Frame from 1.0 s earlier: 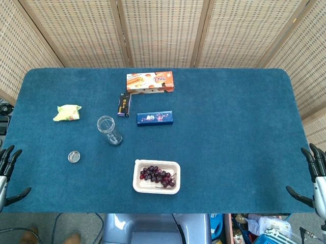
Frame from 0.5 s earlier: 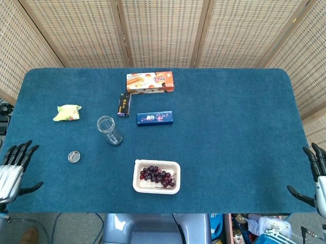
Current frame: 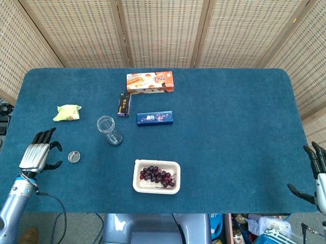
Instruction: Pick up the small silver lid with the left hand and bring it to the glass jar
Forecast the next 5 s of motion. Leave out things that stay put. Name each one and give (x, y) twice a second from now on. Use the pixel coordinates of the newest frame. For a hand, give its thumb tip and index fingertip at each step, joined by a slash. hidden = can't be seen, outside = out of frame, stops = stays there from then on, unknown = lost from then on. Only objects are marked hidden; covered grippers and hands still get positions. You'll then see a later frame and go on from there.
small silver lid: (74, 157) (74, 157) (74, 157) (74, 156) (72, 152) (77, 134) (92, 121) (100, 120) (106, 123) stops
left robot hand: (62, 162)/(61, 150) (66, 158)/(66, 151) (70, 157)/(71, 151) (73, 156)/(73, 152) (71, 152)/(71, 149) (75, 133)/(75, 130) (90, 119)/(91, 116) (98, 119)/(99, 116) (103, 121)/(104, 113) (93, 128)/(95, 96) (49, 154)/(41, 114)

